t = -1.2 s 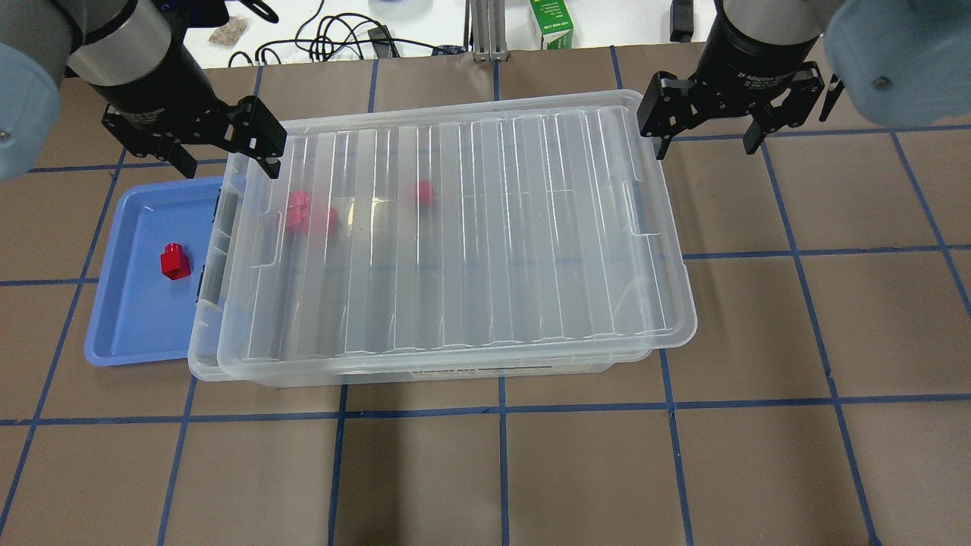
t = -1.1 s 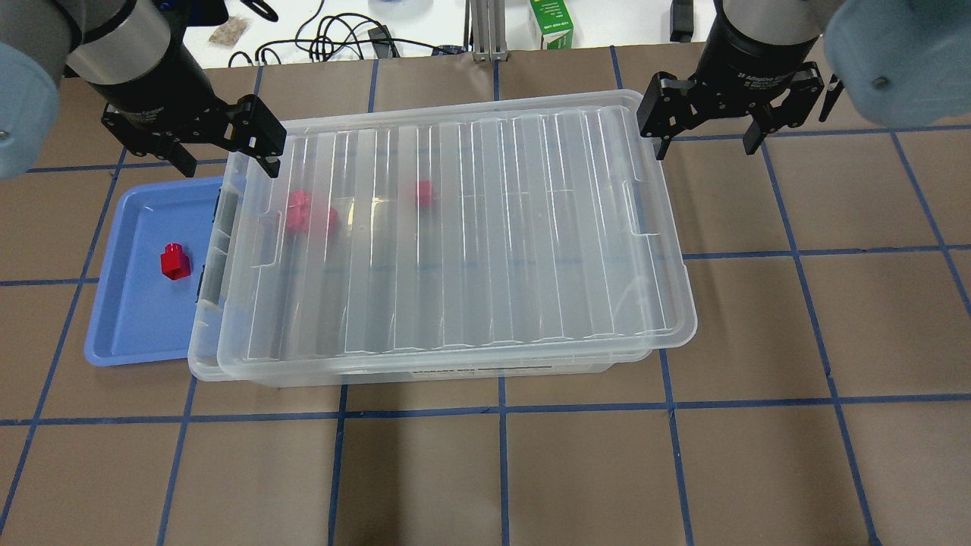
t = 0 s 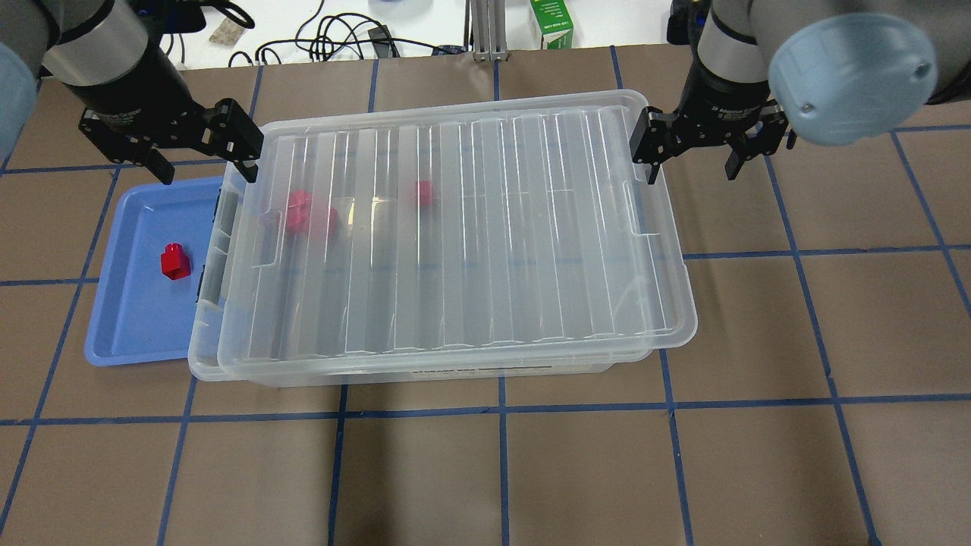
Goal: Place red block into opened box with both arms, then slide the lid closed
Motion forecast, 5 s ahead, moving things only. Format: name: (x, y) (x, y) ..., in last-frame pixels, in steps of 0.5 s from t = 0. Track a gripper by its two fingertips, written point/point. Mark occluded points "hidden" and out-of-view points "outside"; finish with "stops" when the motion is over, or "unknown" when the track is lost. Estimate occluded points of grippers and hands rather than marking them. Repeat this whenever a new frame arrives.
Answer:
red block: (174, 261) (174, 261) (174, 261) (174, 261) (174, 261) (152, 236) (127, 208) (165, 192) (272, 205) (302, 241) (308, 268)
clear plastic lid: (454, 231) (465, 231) (476, 231) (521, 228) (591, 225) (607, 224) (617, 224) stops
robot's left gripper: (175, 180)/(251, 178) (87, 189)/(154, 180) (90, 223)/(146, 211) (129, 252)/(179, 241) (150, 273)/(197, 262) (157, 271)/(185, 265) (134, 223)/(154, 220) (138, 187)/(161, 184) (270, 210)/(293, 209) (298, 251)/(320, 250) (300, 273)/(321, 272)
robot's right gripper: (653, 177)/(726, 174) (645, 204)/(712, 200) (672, 213)/(739, 205) (724, 211)/(793, 194) (802, 209)/(876, 188) (828, 212)/(904, 192) (832, 205)/(910, 185) (835, 167)/(924, 151) (729, 151)/(812, 156) (687, 156)/(771, 156) (686, 160)/(771, 157)

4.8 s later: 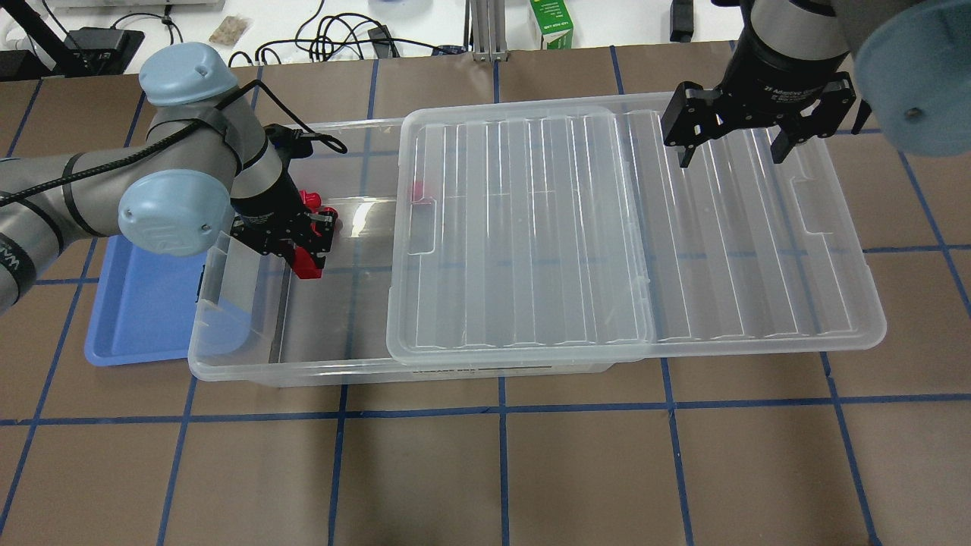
red block: (306, 261) (311, 279) (313, 290) (320, 296) stops
clear plastic lid: (622, 224) (622, 224) (622, 224) (622, 224) (622, 224) (622, 224) (622, 224) (622, 224) (573, 223) (510, 228) (462, 231)
robot's left gripper: (298, 266)/(320, 265) (304, 284)/(325, 282) (304, 292)/(326, 291) (267, 244)/(326, 240) (233, 186)/(304, 183) (217, 186)/(293, 185) (215, 184)/(292, 183) (215, 187)/(292, 186) (210, 182)/(287, 181) stops
robot's right gripper: (686, 159)/(771, 156) (686, 162)/(770, 159) (688, 162)/(772, 158) (694, 158)/(779, 154) (754, 146)/(841, 149) (870, 172)/(955, 170) (879, 245)/(954, 243) (868, 257)/(943, 254) (813, 244)/(883, 236) (743, 235)/(808, 222) (687, 241)/(750, 227)

